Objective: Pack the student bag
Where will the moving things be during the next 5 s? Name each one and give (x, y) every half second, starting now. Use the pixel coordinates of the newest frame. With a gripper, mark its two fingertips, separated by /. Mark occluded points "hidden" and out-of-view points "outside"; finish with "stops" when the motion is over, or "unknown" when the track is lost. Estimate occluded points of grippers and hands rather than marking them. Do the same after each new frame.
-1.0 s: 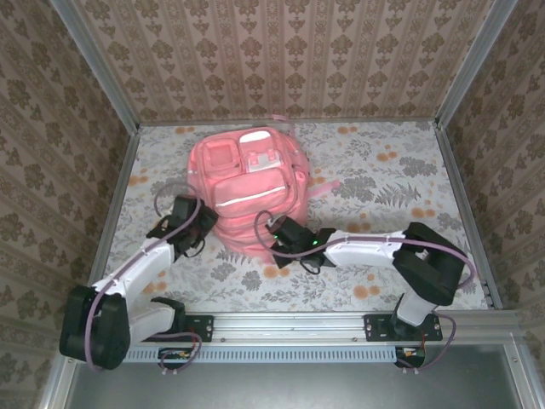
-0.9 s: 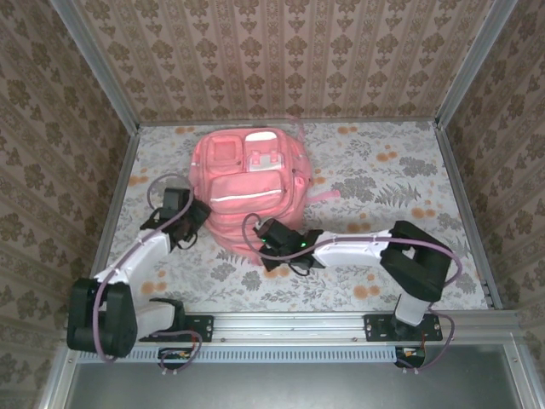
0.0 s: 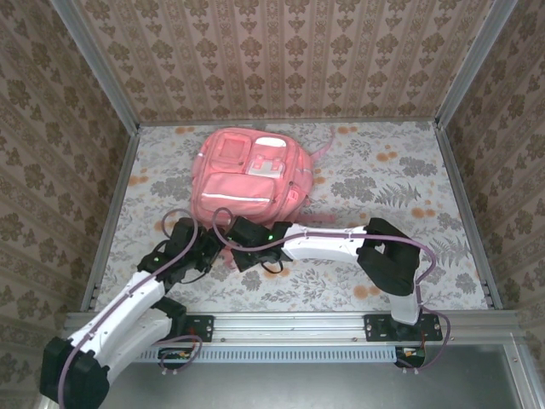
robot's left gripper: (216, 254)/(227, 238) (218, 246)/(228, 230) (222, 240)/(230, 227) (221, 237)/(221, 237) (217, 241)/(217, 241) (215, 242)/(215, 242) (221, 241)/(221, 240) (195, 216)/(220, 197) (139, 220)/(169, 209) (150, 203)/(179, 197) (159, 195)/(188, 193)
robot's right gripper: (241, 257)/(241, 257) (244, 256)/(244, 256) (244, 256)/(244, 256) (249, 256)/(249, 256) (285, 242)/(285, 242) (307, 217)/(307, 217) (306, 202)/(307, 202) (317, 184)/(343, 181) (371, 198)/(404, 200) (377, 187)/(407, 192) (369, 189)/(399, 192)

